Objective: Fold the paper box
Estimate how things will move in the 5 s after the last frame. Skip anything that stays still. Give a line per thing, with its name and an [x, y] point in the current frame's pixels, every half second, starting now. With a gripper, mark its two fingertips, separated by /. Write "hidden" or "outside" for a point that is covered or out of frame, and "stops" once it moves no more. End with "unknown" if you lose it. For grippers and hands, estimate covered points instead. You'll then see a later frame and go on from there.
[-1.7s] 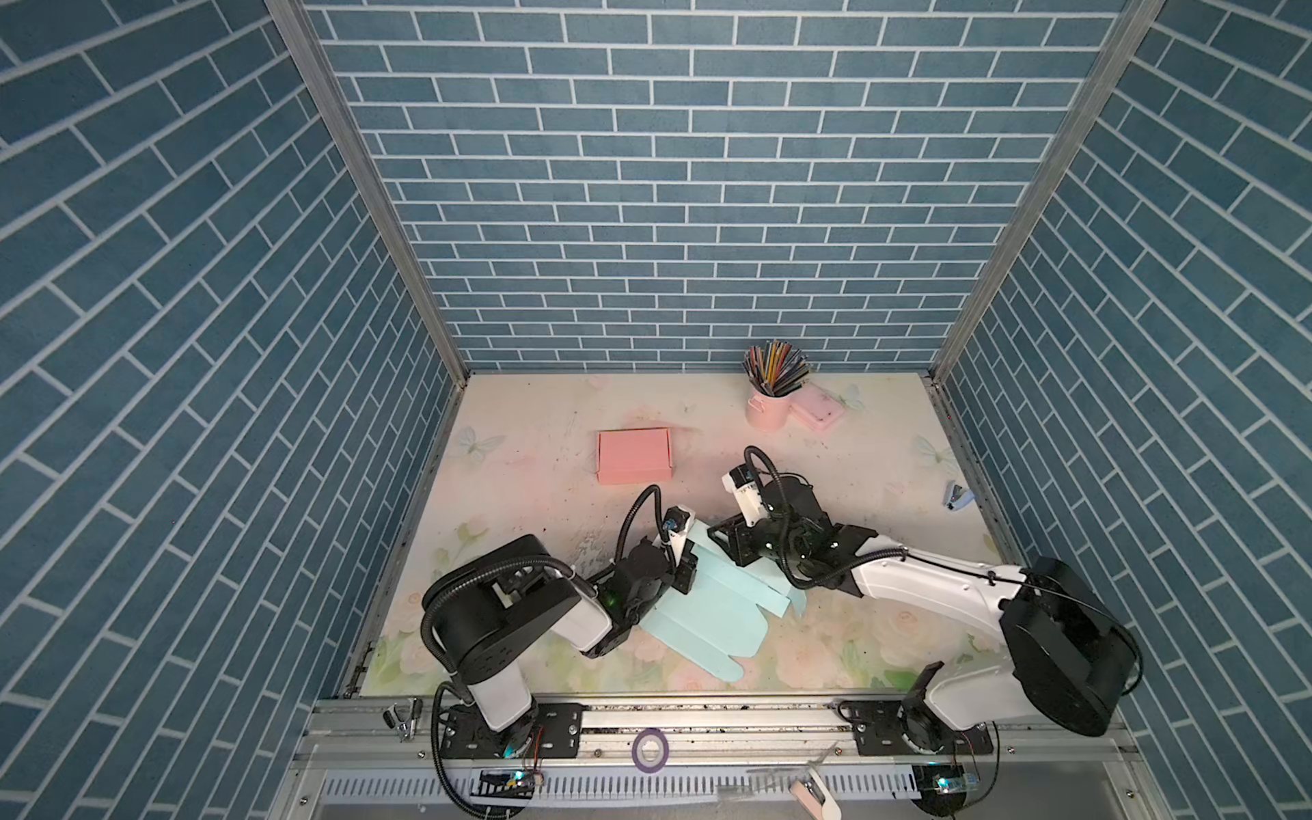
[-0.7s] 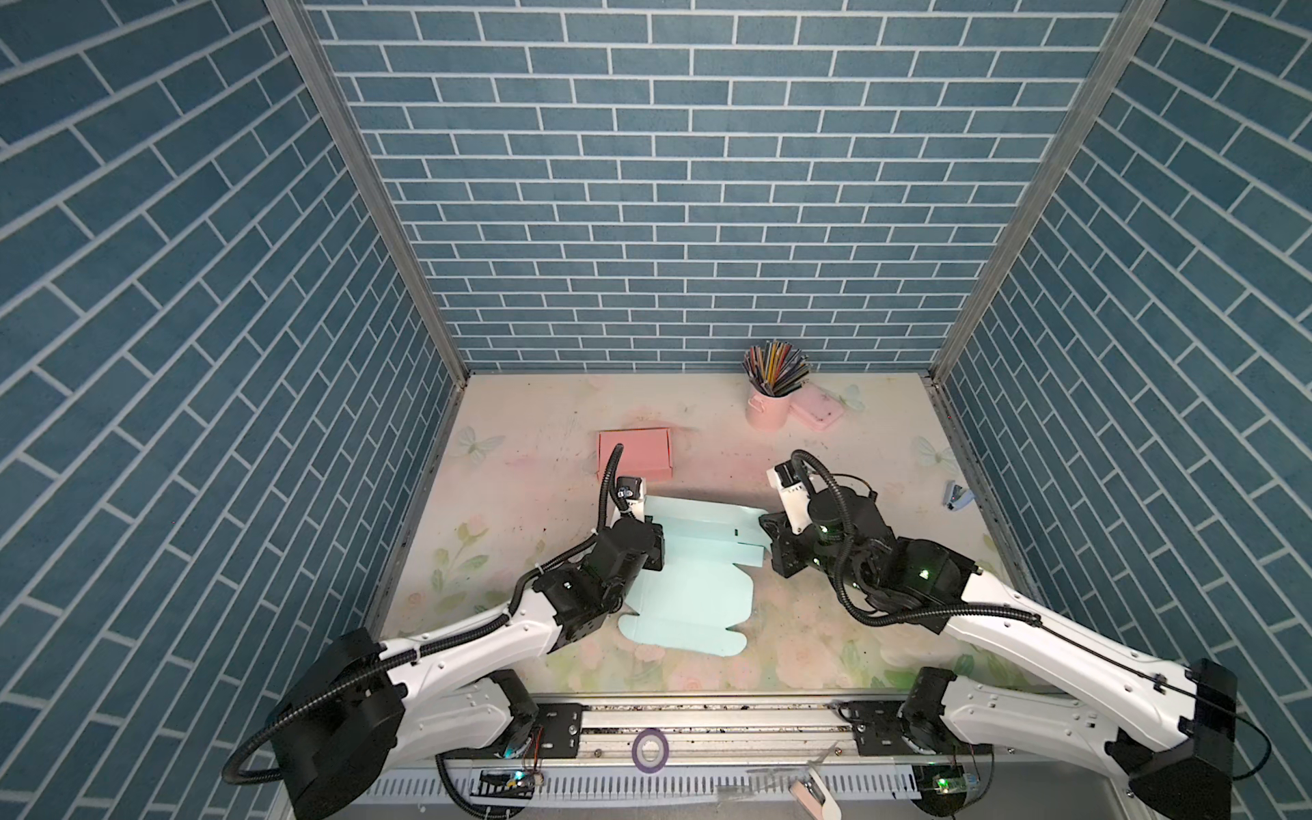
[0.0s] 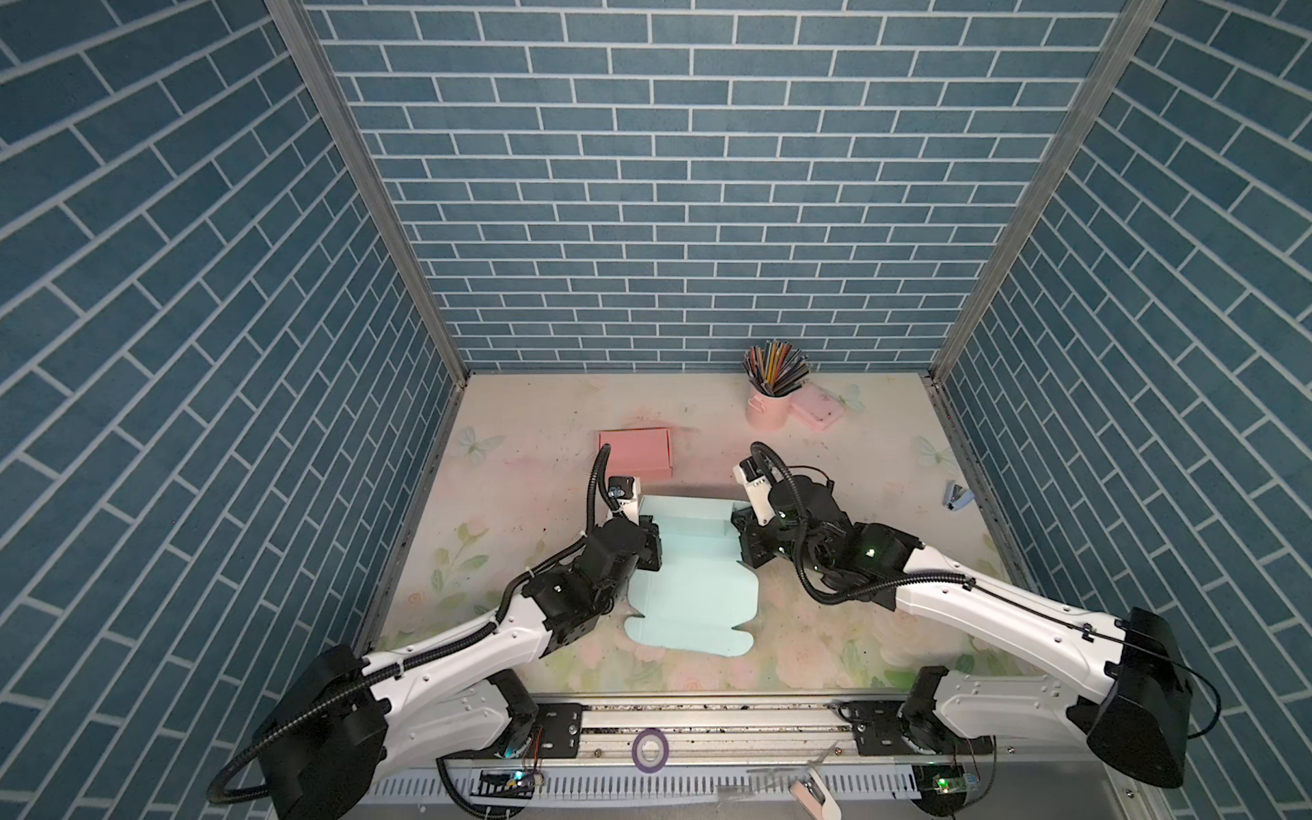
light blue paper box: [693, 572] [689, 564] [685, 556] [683, 548] [681, 541] [671, 543] [668, 560] [664, 574] [656, 575] [651, 567] [652, 557]
robot's left gripper: [649, 514]/[652, 515] [625, 500]/[627, 500] [627, 499]/[629, 499] [631, 497]/[634, 497] [626, 496]/[628, 496] [619, 498]/[621, 497] [628, 502]/[630, 502] [629, 509]/[631, 509] [626, 510]/[628, 510] [609, 511]/[612, 511] [595, 512]/[597, 512]
robot's right gripper: [731, 517]/[732, 517] [767, 529]/[777, 516] [752, 526]/[759, 517] [725, 516]/[729, 506] [716, 501]/[721, 495] [749, 521]/[757, 507] [758, 508]/[767, 495] [723, 540]/[726, 524] [699, 543]/[702, 530] [682, 520]/[691, 510] [672, 505]/[682, 497]

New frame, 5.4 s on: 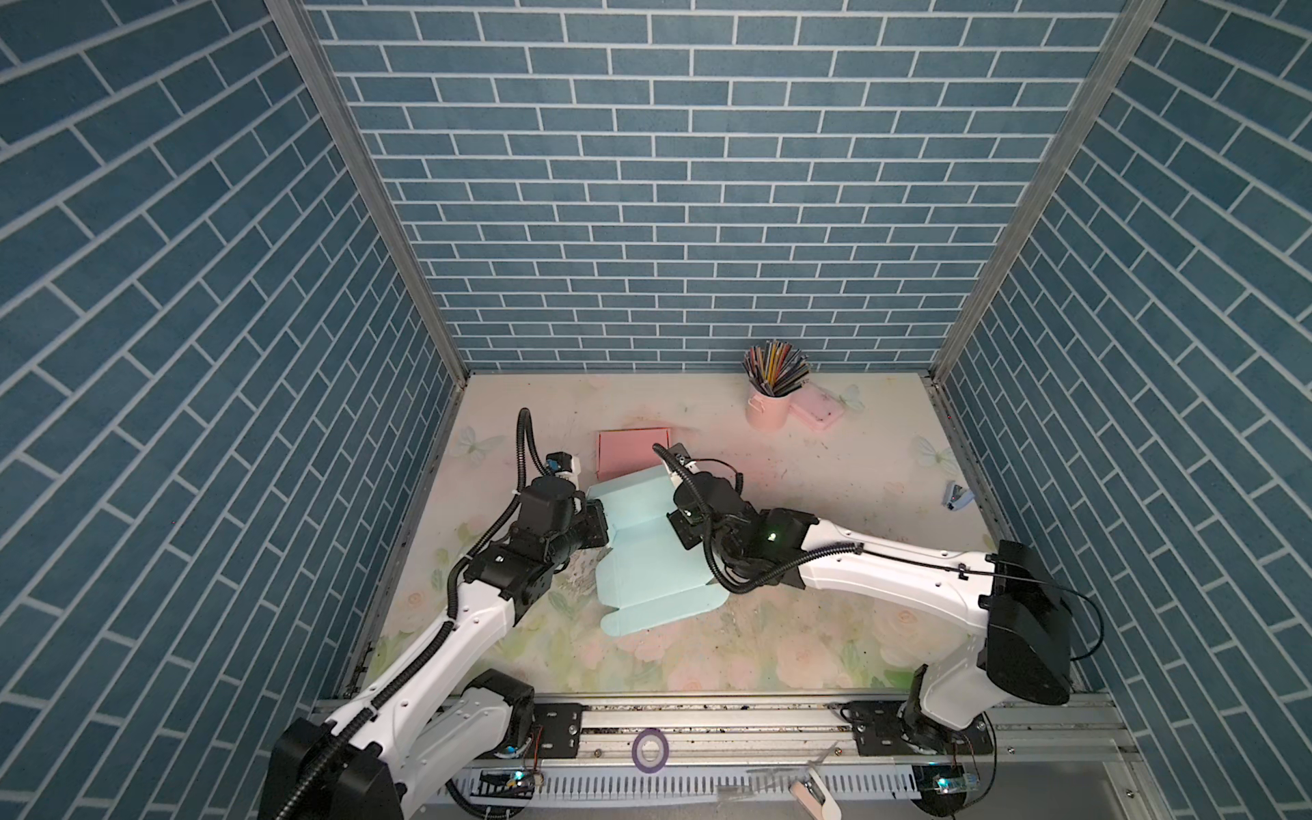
light blue paper box: [654, 549] [661, 549] [666, 550] [667, 551] [668, 551] [669, 552] [672, 557] [680, 574] [688, 592] stops
robot's left gripper: [600, 507]/[603, 507] [611, 506]/[614, 506] [612, 506]/[615, 506] [613, 506]/[616, 506] [615, 508]/[618, 507] [618, 505]/[621, 505] [625, 505]/[628, 505] [650, 512]/[653, 514] [680, 523]/[682, 525] [694, 529]/[696, 531] [695, 527]/[702, 533]
robot's right gripper: [680, 490]/[687, 486] [691, 484]/[695, 481] [691, 482]/[695, 480] [690, 481]/[696, 478] [693, 484]/[698, 480] [685, 492]/[702, 480] [695, 509]/[725, 489] [721, 487]/[747, 473] [723, 512]/[744, 502] [717, 527]/[735, 520] [722, 536]/[742, 528]

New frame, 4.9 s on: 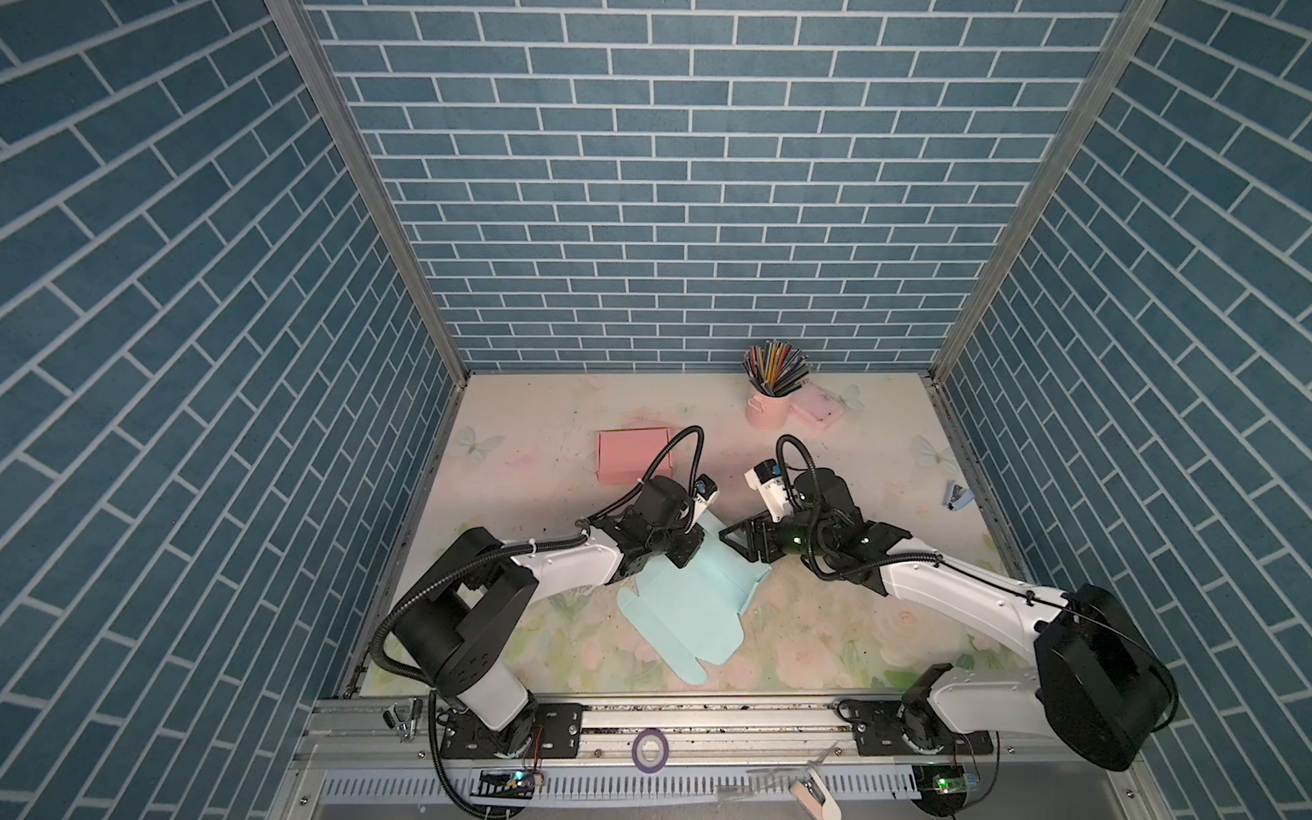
light blue paper box: [695, 594] [695, 594] [696, 592] [700, 585] [713, 571] [717, 565] [710, 554] [700, 541] [689, 528] [690, 559] [697, 589]
robot's left gripper: [697, 526]/[701, 530] [688, 530]/[700, 542] [664, 535]/[685, 551] [632, 543]/[662, 556] [625, 559]/[667, 564] [646, 572]/[679, 573] [669, 561]/[672, 561] [661, 520]/[663, 520] [657, 512]/[658, 513] [662, 534]/[663, 535] [677, 557]/[678, 558]
robot's right gripper: [721, 535]/[740, 527] [710, 545]/[732, 531] [716, 554]/[744, 534] [742, 544]/[771, 529] [751, 544]/[778, 533] [750, 544]/[776, 534] [759, 548]/[785, 537] [759, 557]/[784, 536] [758, 549]/[781, 519] [737, 538]/[754, 497] [741, 537]/[757, 496]

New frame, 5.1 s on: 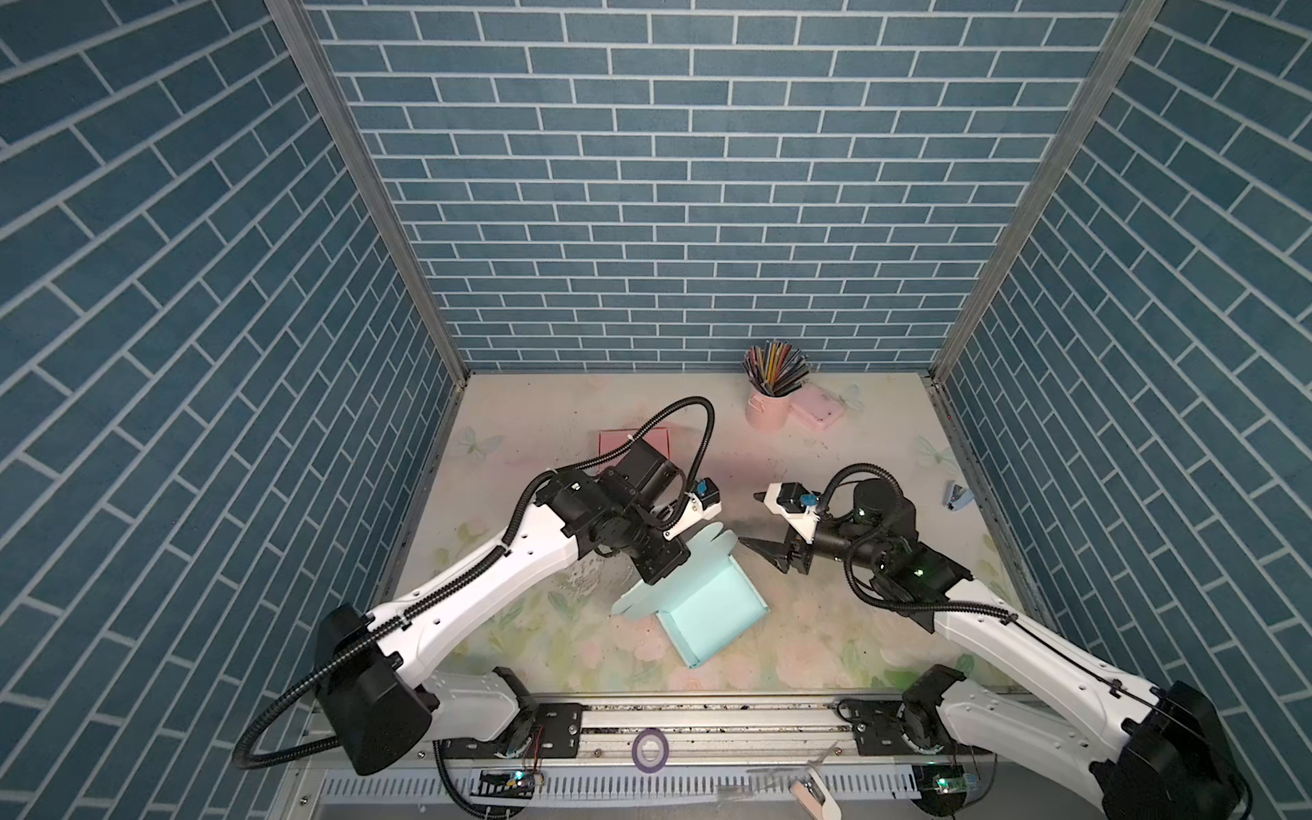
light blue paper box: [699, 597] [701, 601] [700, 602] [698, 597] [701, 592] [706, 585] [715, 575] [720, 569] [720, 567] [718, 561] [715, 549]
robot's left gripper: [684, 561]/[684, 562] [687, 563]/[687, 564] [688, 559]/[689, 561] [685, 552]/[686, 554] [672, 531]/[693, 563] [642, 547]/[674, 571] [650, 549]/[677, 567] [651, 562]/[669, 575] [655, 569]/[664, 576] [660, 570]/[660, 571] [660, 548]/[660, 549]
robot's right gripper: [741, 537]/[755, 497] [728, 554]/[735, 518] [724, 551]/[728, 526] [722, 546]/[724, 533] [724, 545]/[724, 544] [738, 534]/[738, 533] [749, 525]/[749, 524] [751, 521]/[751, 520] stops

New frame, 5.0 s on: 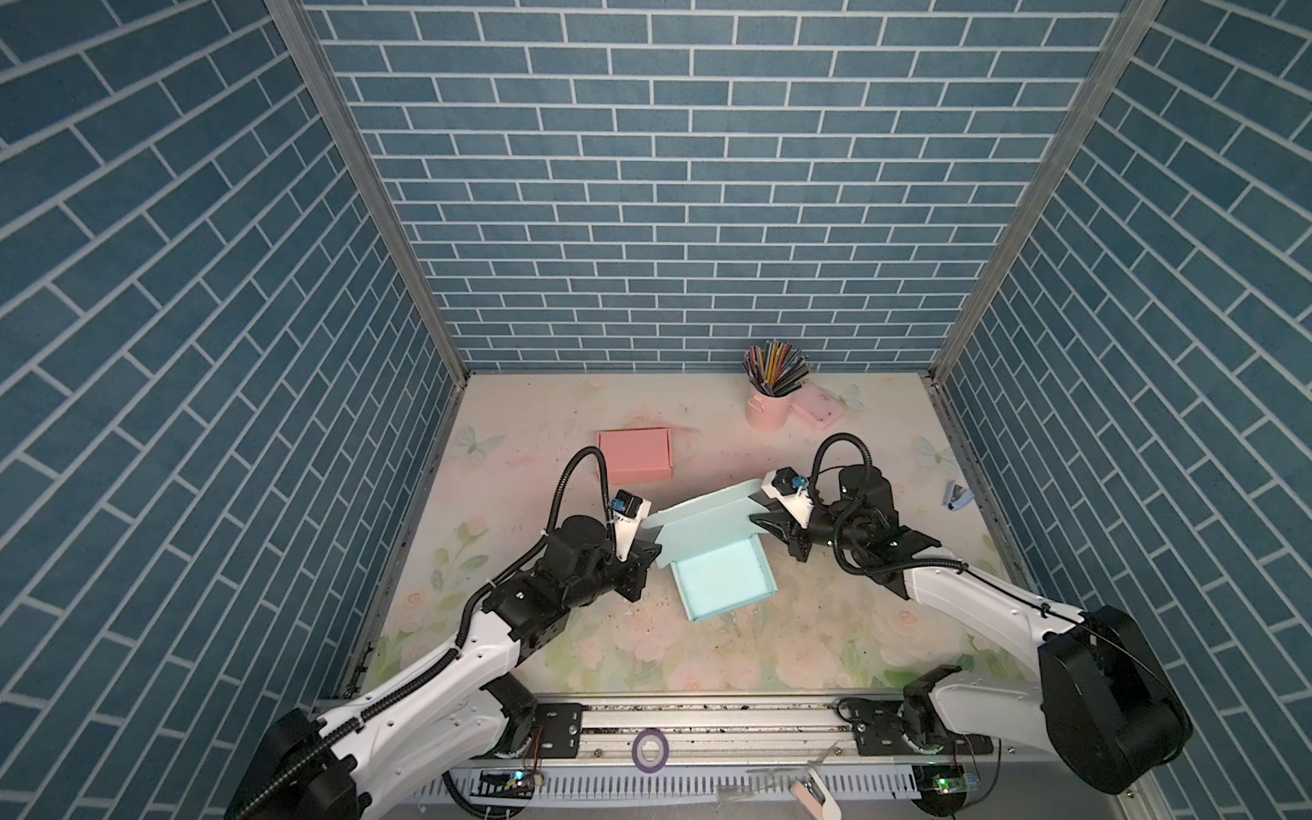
light blue paper box: [715, 549] [716, 544] [716, 539] [710, 534] [707, 519] [711, 500] [720, 504] [722, 508] [724, 512] [725, 520] [732, 525]
robot's left gripper: [660, 548]/[660, 549] [664, 532]/[665, 532] [665, 532]/[665, 532] [661, 528]/[662, 528] [667, 499]/[667, 500] [677, 483]/[677, 483] [682, 493]/[683, 494] [685, 498]/[685, 498] [687, 501]/[688, 501] [688, 509]/[689, 510] [693, 514]/[694, 514]
robot's right gripper: [750, 518]/[752, 513] [748, 516]/[753, 509] [759, 508]/[762, 505] [744, 512]/[749, 506] [743, 496]/[751, 491] [746, 486]/[755, 482] [748, 491]/[760, 486] [747, 493]/[761, 489] [748, 502]/[764, 498] [748, 512]/[765, 507] [751, 530]/[774, 522]

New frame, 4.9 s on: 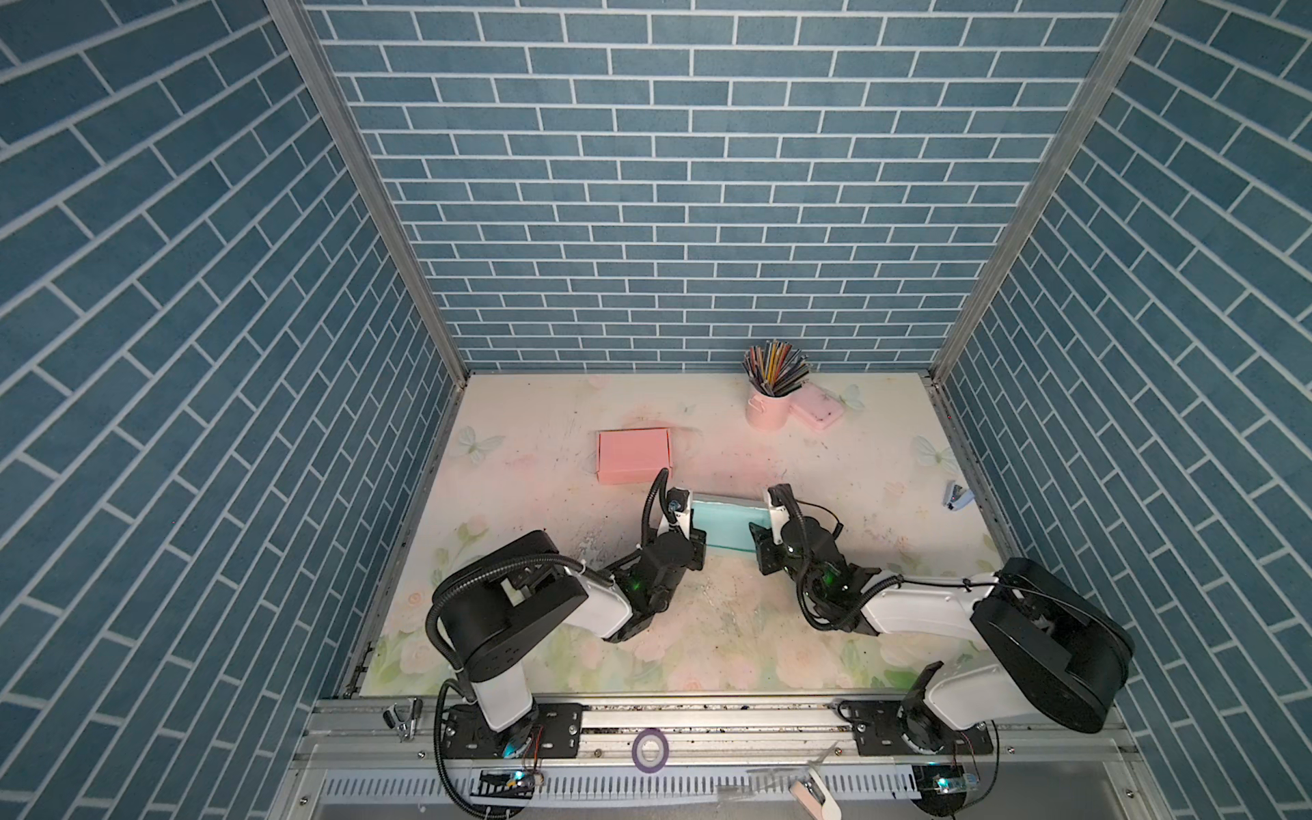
robot's left gripper: [691, 513]/[692, 513] [695, 516]/[695, 516] [699, 515]/[700, 515] [703, 516]/[703, 516] [701, 519]/[714, 524] [683, 540]/[719, 565] [673, 490]/[712, 505] [677, 503]/[713, 511] [688, 512]/[719, 520] [688, 524]/[717, 532] [687, 530]/[715, 537]
robot's right gripper: [750, 526]/[770, 519] [761, 527]/[790, 517] [758, 515]/[785, 498] [765, 487]/[798, 480] [762, 507]/[793, 501] [769, 520]/[799, 517] [771, 521]/[802, 518] [770, 522]/[800, 518] [774, 527]/[804, 525] [777, 536]/[806, 534] [778, 541]/[806, 539]

